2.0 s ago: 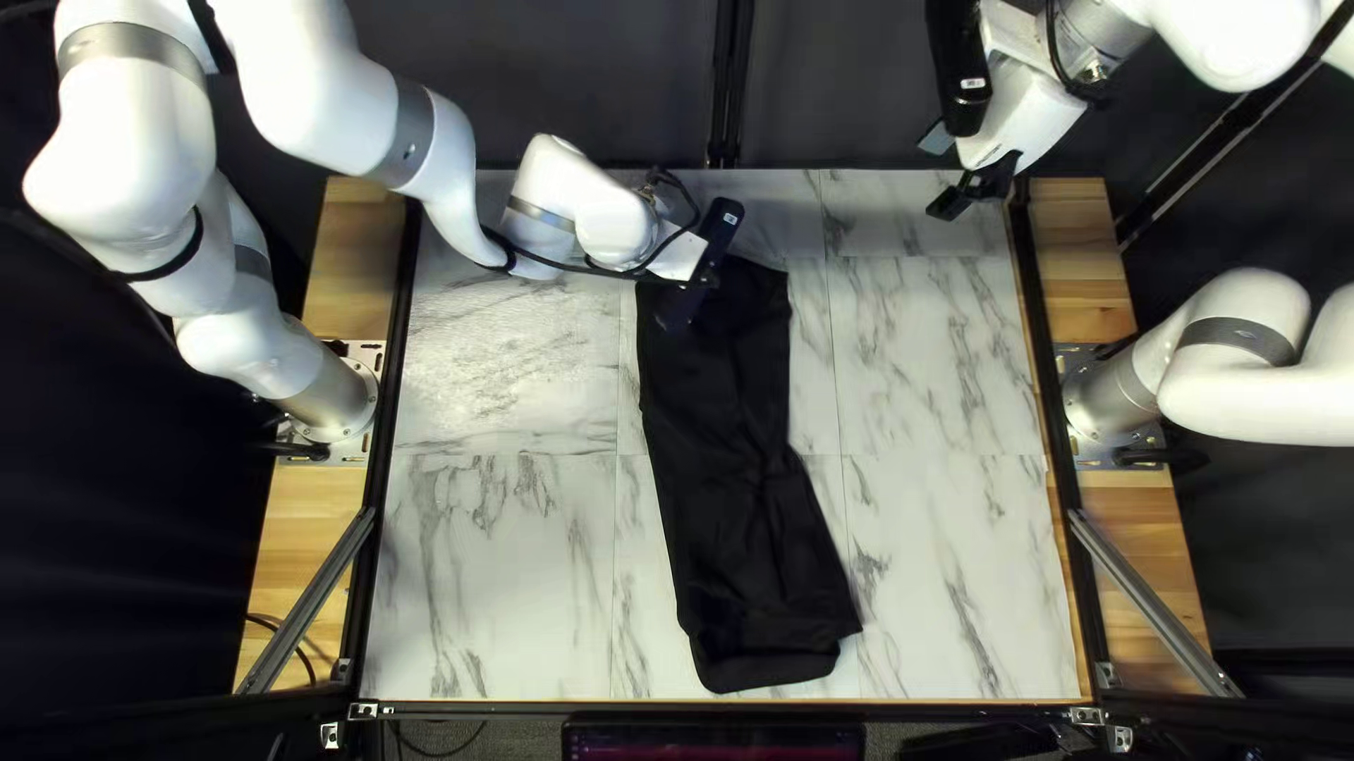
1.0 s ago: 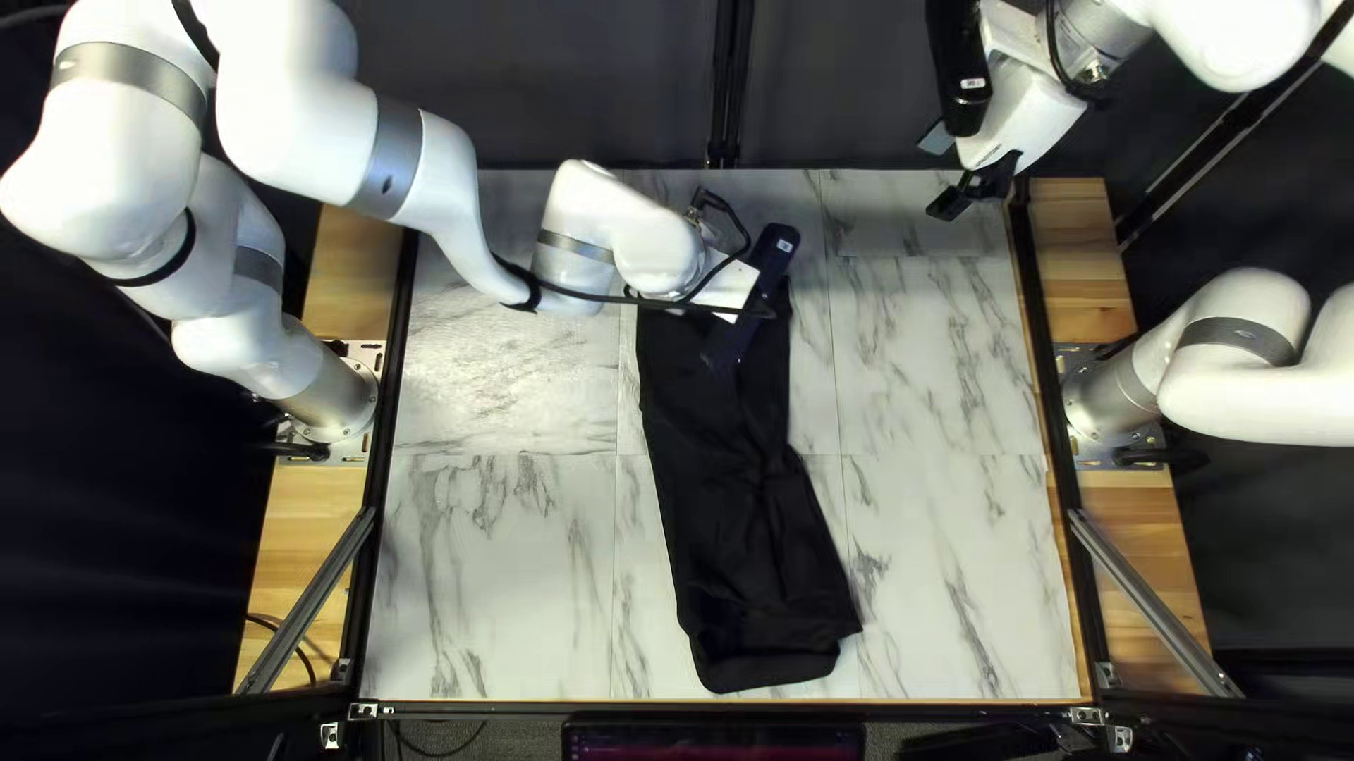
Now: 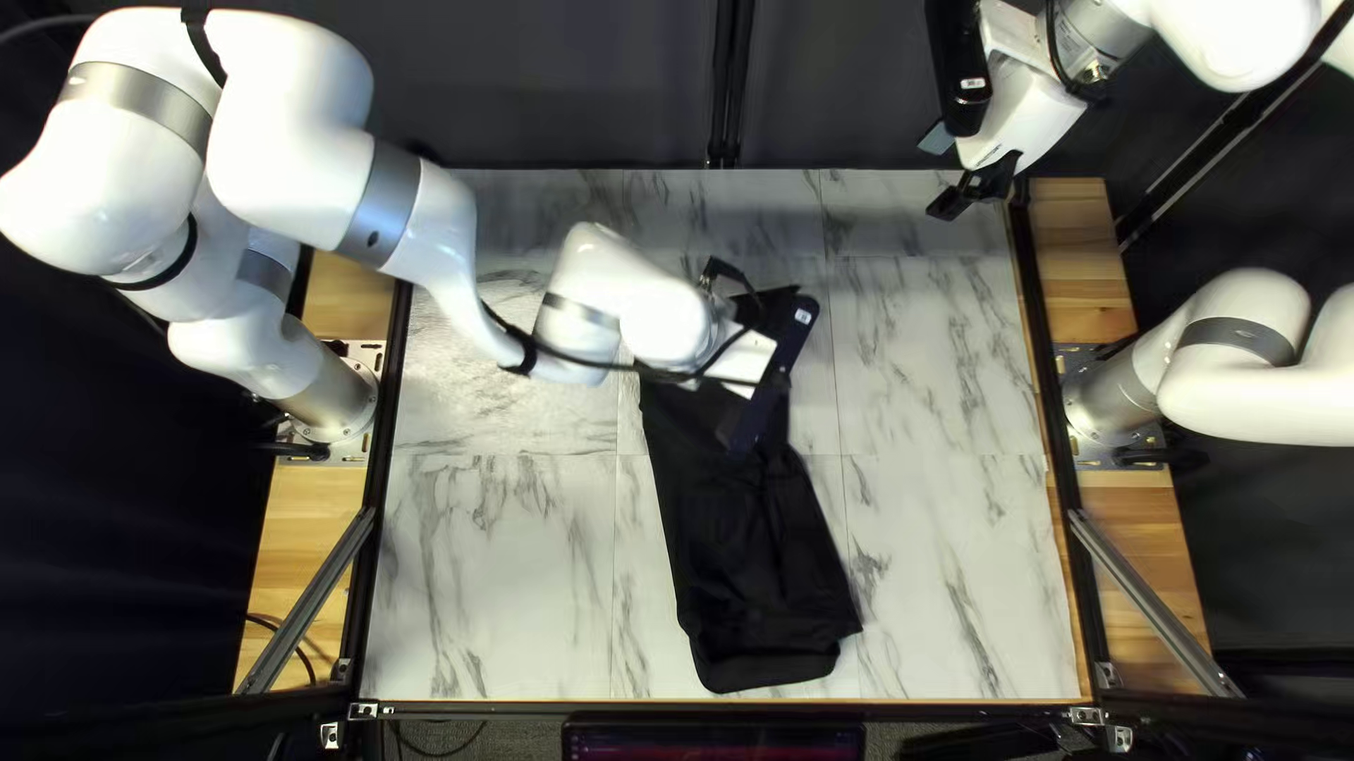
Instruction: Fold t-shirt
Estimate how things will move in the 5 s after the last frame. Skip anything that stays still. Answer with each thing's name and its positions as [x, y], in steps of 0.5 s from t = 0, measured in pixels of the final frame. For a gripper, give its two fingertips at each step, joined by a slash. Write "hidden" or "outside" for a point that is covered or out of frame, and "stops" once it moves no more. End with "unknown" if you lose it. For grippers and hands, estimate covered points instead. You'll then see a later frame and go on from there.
left gripper: [762, 370]/[766, 361] [754, 409]/[758, 400] [743, 433]/[751, 421] [722, 411]/[748, 371] [697, 389]/[733, 331] [678, 358]/[714, 296] [692, 419]/[730, 359] [698, 442]/[736, 382] [686, 437]/[724, 376] [673, 408]/[709, 346] [670, 384]/[704, 322]

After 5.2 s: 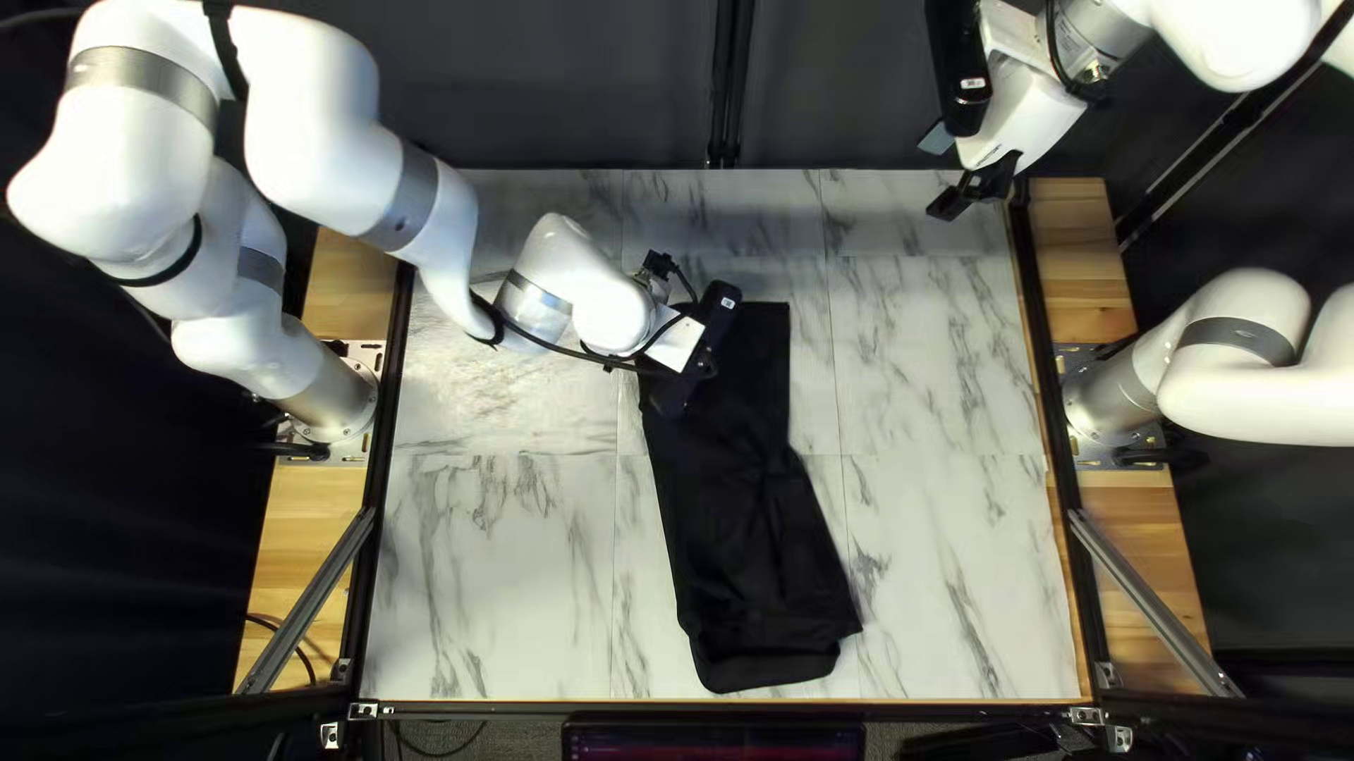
left gripper: [671, 385]/[704, 323] [680, 397]/[718, 337] [698, 421]/[737, 364] [686, 400]/[723, 342] [674, 381]/[710, 323] [679, 380]/[710, 331] [686, 359]/[703, 333] [683, 338]/[689, 328] [681, 347]/[687, 336] [678, 349]/[691, 326] [673, 347]/[696, 306]

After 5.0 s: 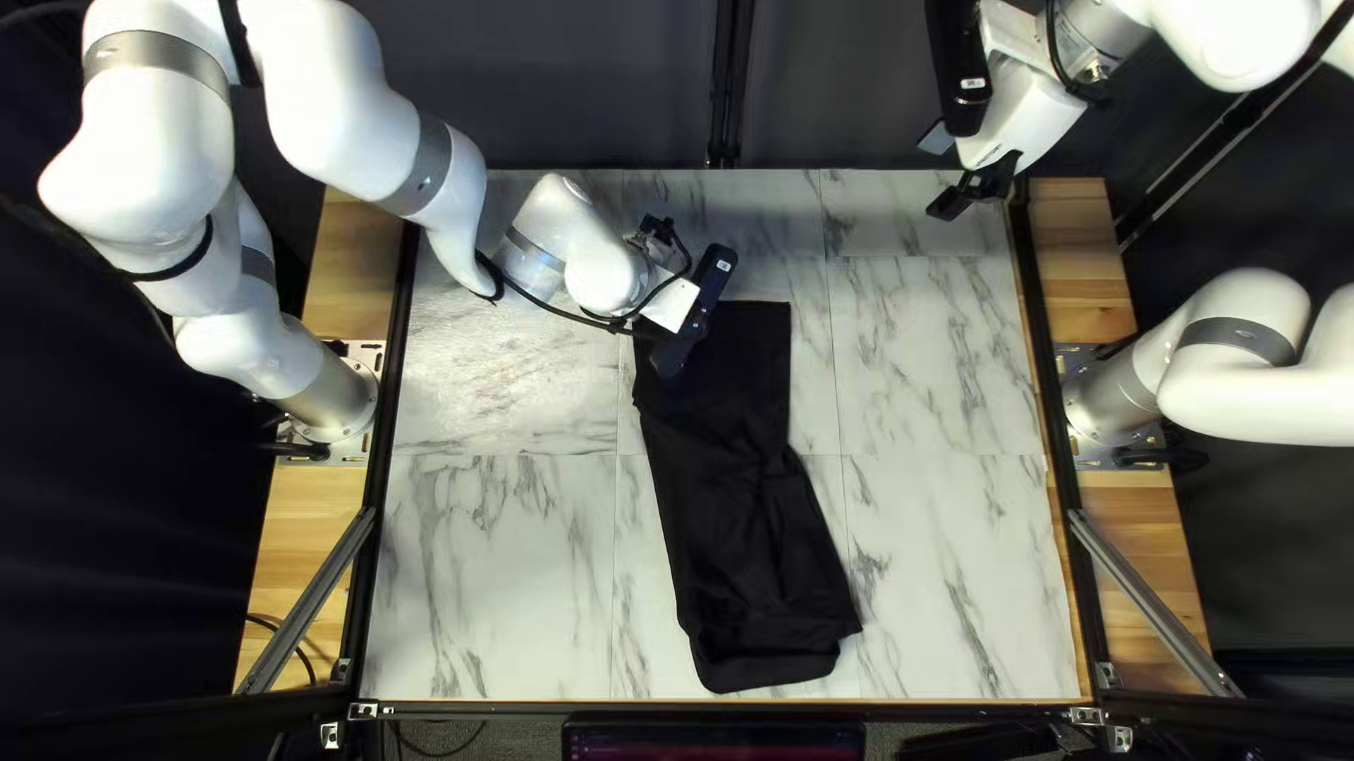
left gripper: [673, 347]/[696, 304] [661, 355]/[692, 292] [662, 364]/[698, 294] [548, 302]/[588, 223] [461, 256]/[503, 169] stops
right gripper: [931, 214]/[922, 146] [931, 214]/[922, 146] [931, 214]/[922, 146] [931, 214]/[922, 146] [931, 214]/[922, 146] [926, 215]/[918, 148] [894, 252]/[885, 184] [828, 373]/[818, 305] [798, 400]/[789, 333] [769, 428]/[760, 360] [768, 429]/[761, 361]

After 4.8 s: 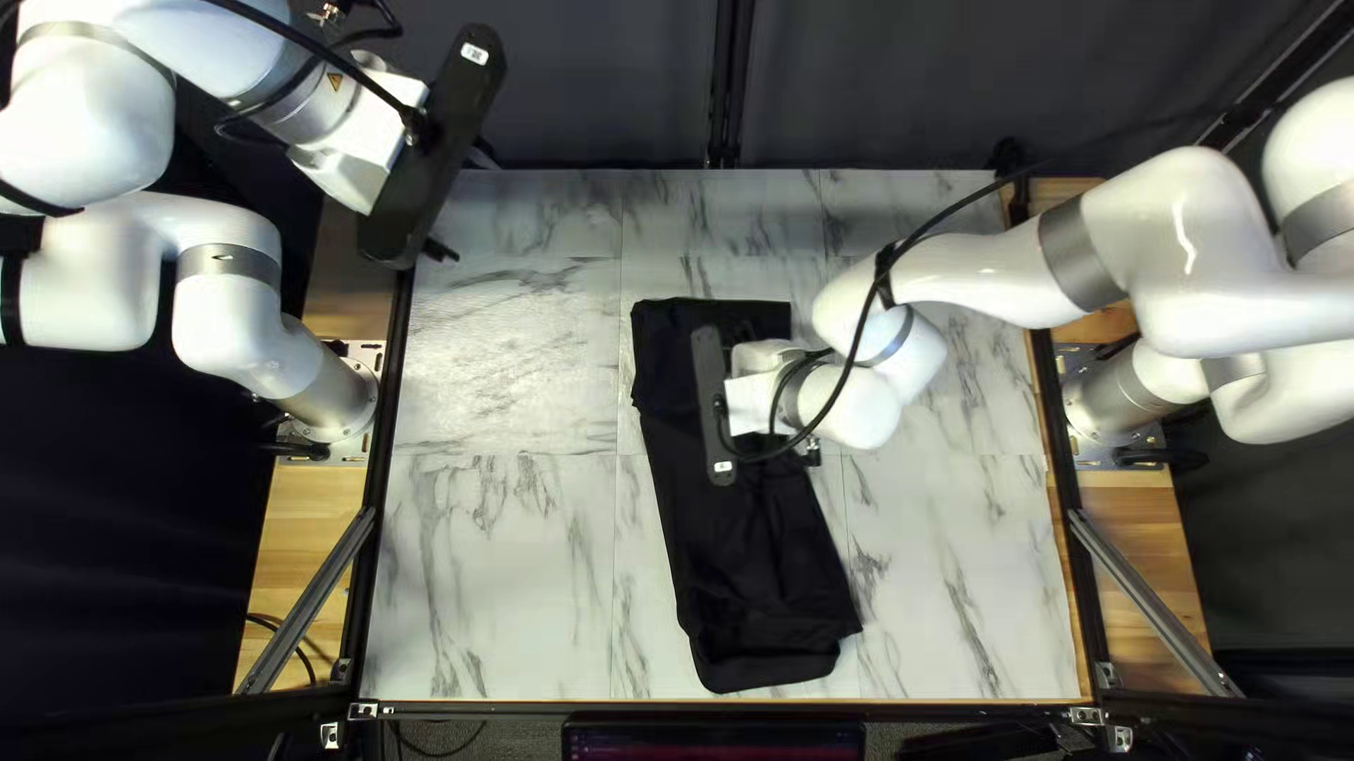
right gripper: [753, 442]/[745, 374] [782, 416]/[776, 349] [770, 407]/[766, 366] [758, 398]/[756, 382] [748, 373]/[746, 360] [739, 347]/[736, 337] [734, 313]/[732, 304] [745, 321]/[743, 311] [756, 334]/[754, 322] [764, 335]/[762, 319] [783, 332]/[777, 296]

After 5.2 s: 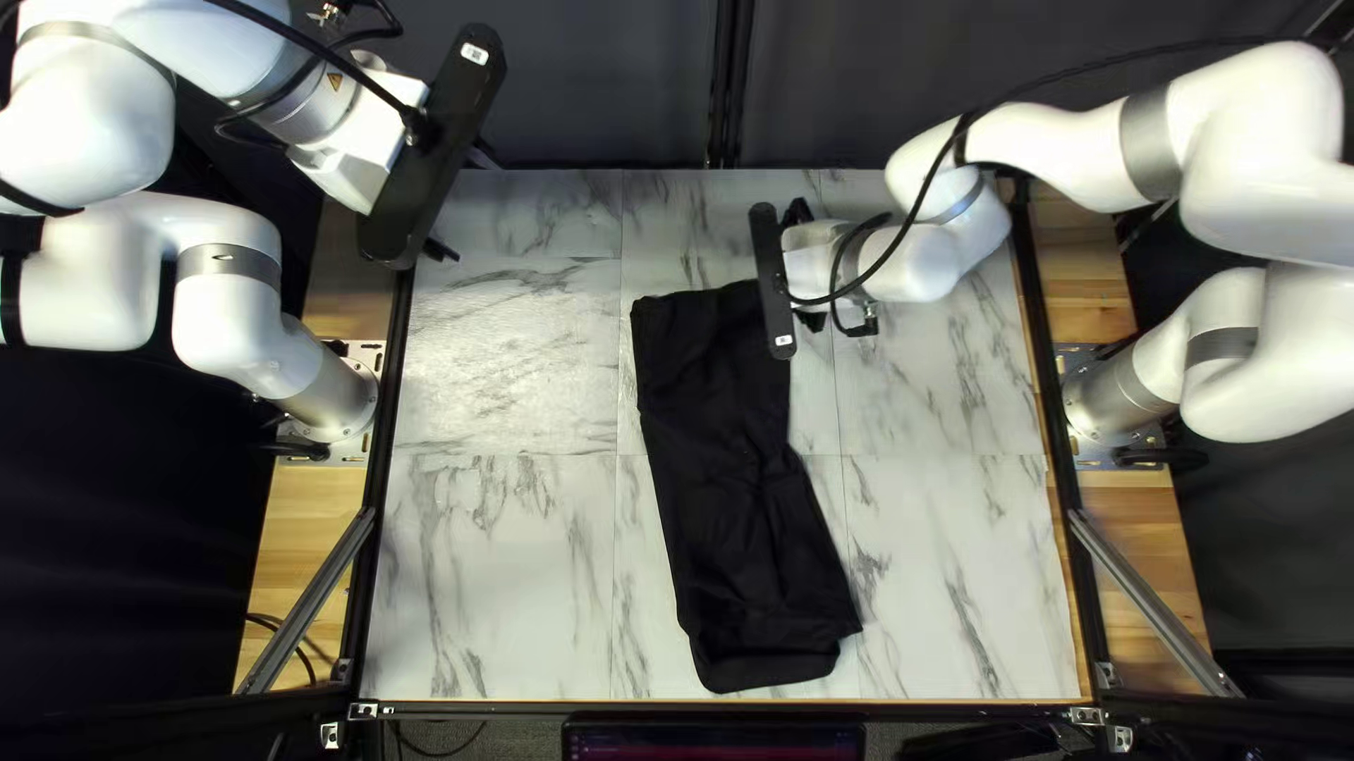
right gripper: [798, 334]/[789, 279] [801, 326]/[790, 267] [804, 317]/[791, 256] [800, 315]/[787, 254] [791, 315]/[779, 254] [772, 315]/[761, 250] [747, 310]/[736, 244] [735, 307]/[725, 240] [739, 313]/[730, 245] [730, 314]/[720, 245] [721, 314]/[709, 245]

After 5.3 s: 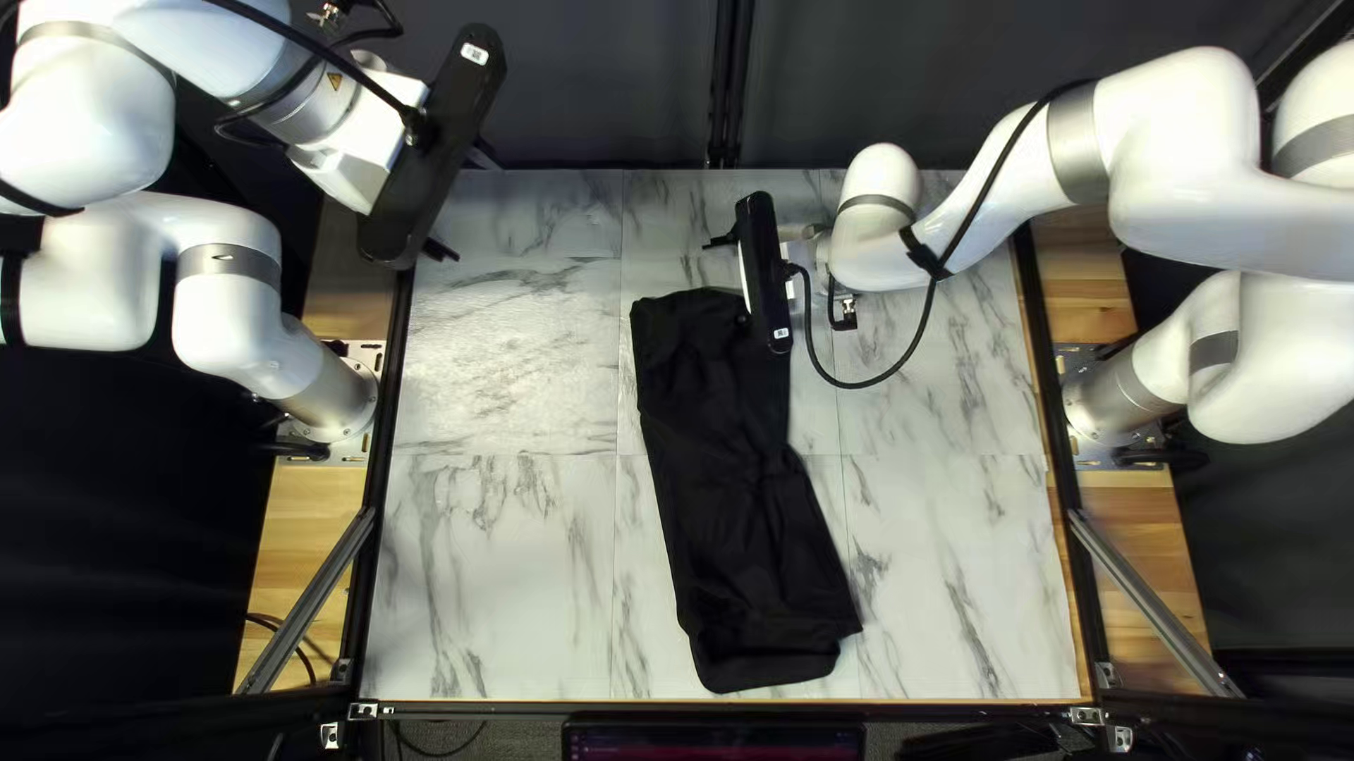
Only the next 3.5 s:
right gripper: [715, 315]/[702, 245] [715, 315]/[702, 245] [715, 313]/[702, 244] [715, 313]/[702, 243] [715, 316]/[703, 246] [716, 324]/[707, 254] [721, 337]/[712, 266] [728, 351]/[717, 279]

